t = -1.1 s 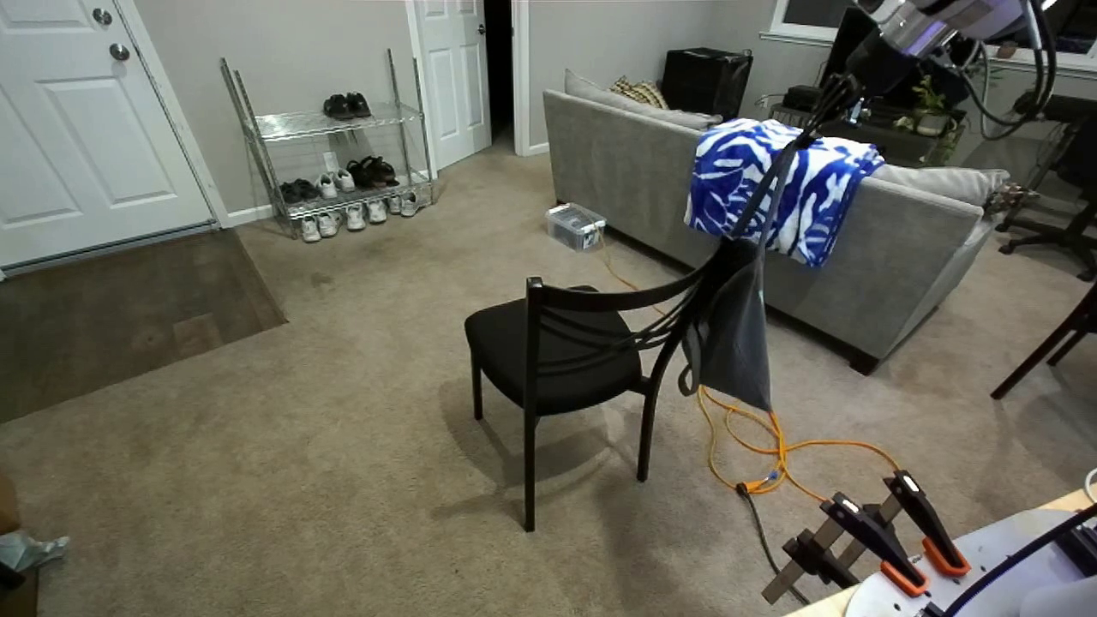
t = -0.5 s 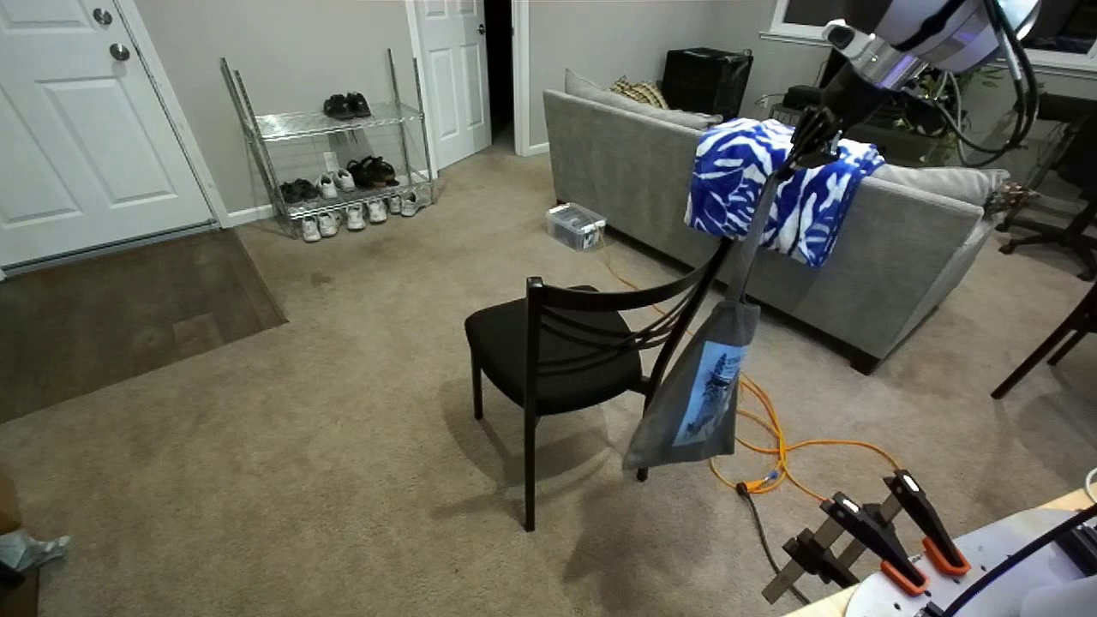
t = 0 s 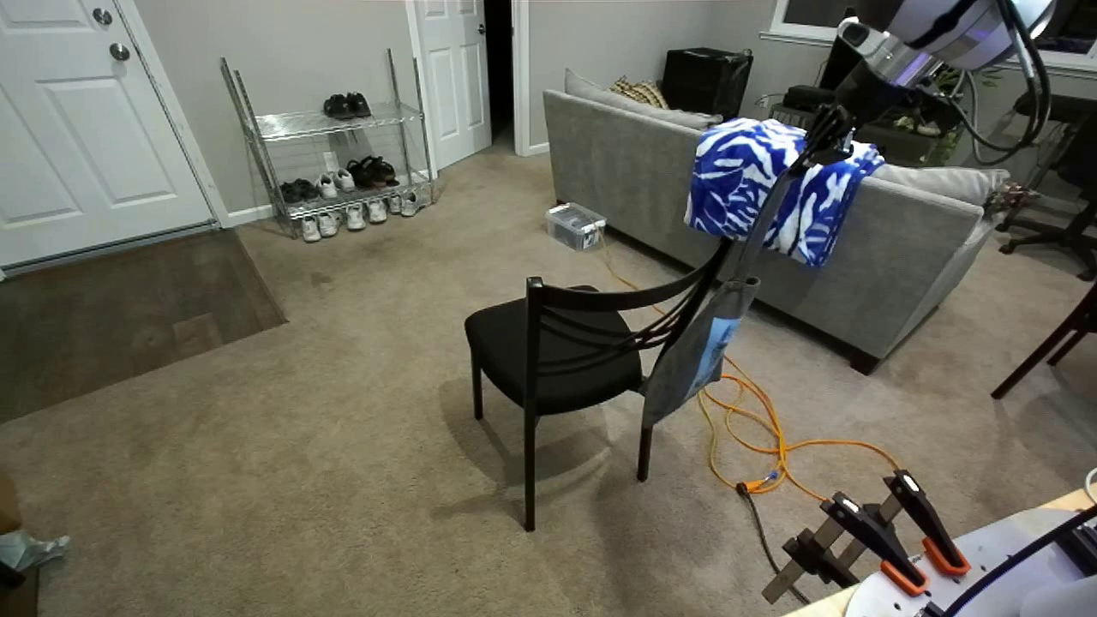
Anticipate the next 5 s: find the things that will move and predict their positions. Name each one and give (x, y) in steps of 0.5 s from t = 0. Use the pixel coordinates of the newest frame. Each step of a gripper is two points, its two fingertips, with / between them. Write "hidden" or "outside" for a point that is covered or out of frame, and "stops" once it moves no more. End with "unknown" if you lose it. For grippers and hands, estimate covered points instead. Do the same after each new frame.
gray tote bag with blue print: (706, 334) (762, 355) (741, 336) (727, 307) (720, 288) (716, 293) (710, 294) (700, 289) (685, 300) (681, 303) (677, 305)
gripper: (793, 174)/(794, 175) (793, 158)/(793, 159) (777, 149)/(777, 150) (786, 128)/(786, 130) (790, 105)/(789, 106) (773, 126)/(772, 127) (763, 140)/(763, 141) (755, 125)/(754, 126) (701, 137)/(700, 138) (682, 157)/(682, 158) (697, 160)/(697, 162)

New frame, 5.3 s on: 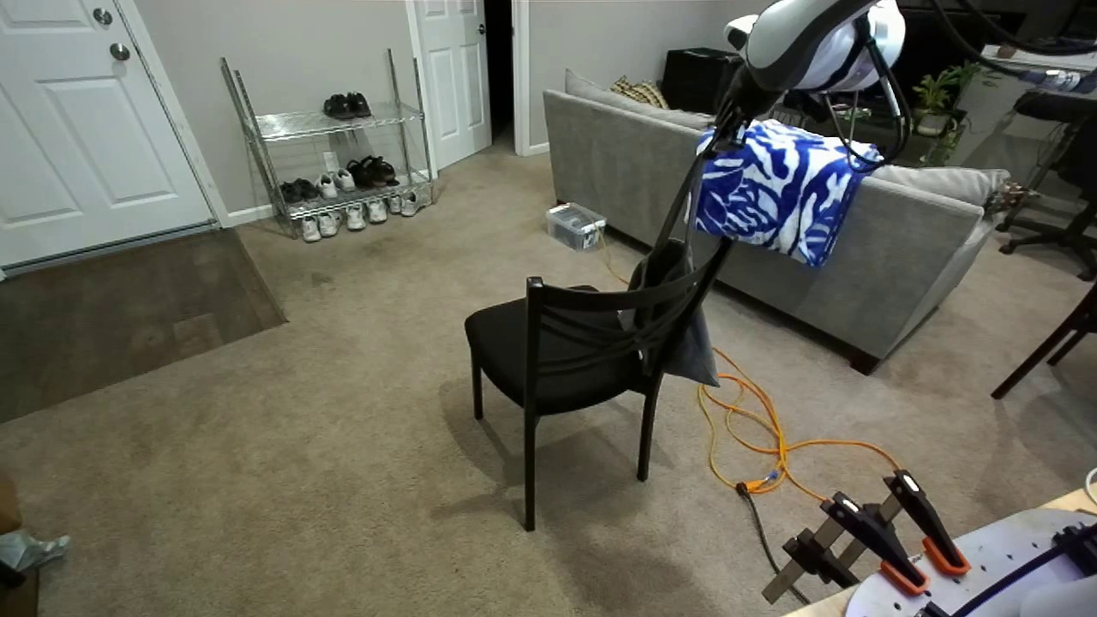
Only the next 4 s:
gray tote bag with blue print: (674, 307) (682, 310) (708, 325) (707, 330) (707, 333) (703, 343) (692, 357) (689, 381) (682, 387)
gripper: (708, 156)/(708, 157) (743, 154)/(743, 156) (750, 162)/(750, 163) (746, 168)/(747, 170) (748, 172)/(749, 174) (749, 179)/(750, 181) (754, 205)/(755, 206) (754, 205)/(761, 218) (756, 193)/(772, 223)

